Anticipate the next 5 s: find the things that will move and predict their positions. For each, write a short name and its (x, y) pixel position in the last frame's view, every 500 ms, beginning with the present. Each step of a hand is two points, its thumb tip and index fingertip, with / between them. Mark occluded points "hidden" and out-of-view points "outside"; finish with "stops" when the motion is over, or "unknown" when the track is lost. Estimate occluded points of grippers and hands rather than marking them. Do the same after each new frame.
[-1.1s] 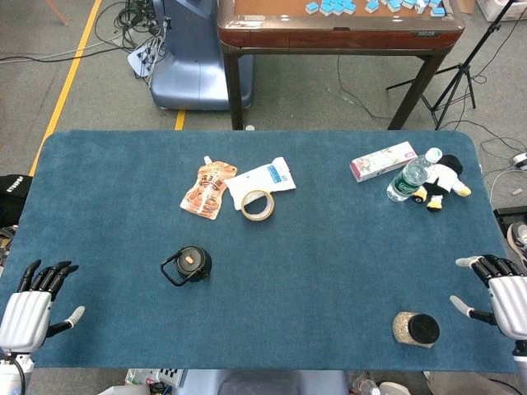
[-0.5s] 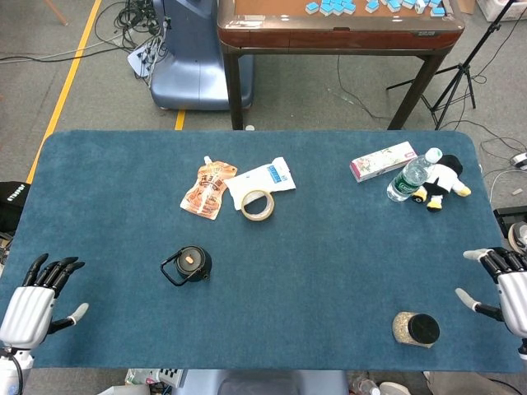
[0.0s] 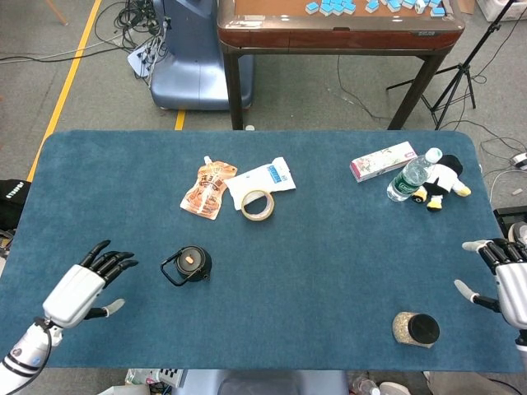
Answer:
left robot hand: (124, 300)/(137, 263) (153, 302)/(176, 271) (166, 297)/(184, 274) (166, 296)/(184, 276) (168, 296)/(185, 276) (170, 297)/(186, 278) (169, 300)/(186, 281) (168, 302)/(185, 283) (168, 304)/(185, 284) (173, 306)/(187, 285) (188, 307)/(186, 284)
right robot hand: (455, 281)/(463, 245) (459, 285)/(467, 249) (464, 289)/(473, 253) (466, 290)/(475, 256) (468, 291)/(477, 257) (469, 292)/(478, 258) (470, 293)/(480, 258) (471, 294)/(482, 259) (472, 295)/(483, 261) stops

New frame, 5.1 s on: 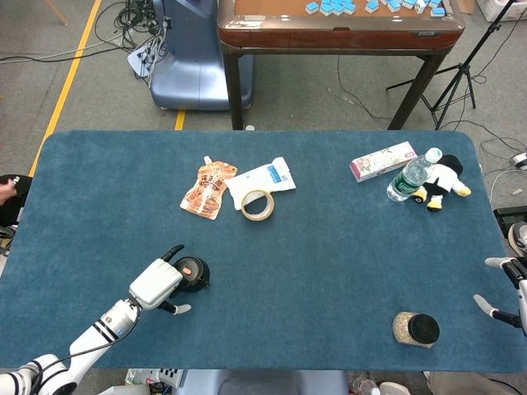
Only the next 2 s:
small black kettle: (189, 274) (176, 289) (168, 278) (159, 272) (150, 269)
left robot hand: (190, 307)/(186, 284) (193, 295)/(179, 282) (180, 278)/(167, 270) (169, 268)/(157, 264) (162, 266)/(153, 263)

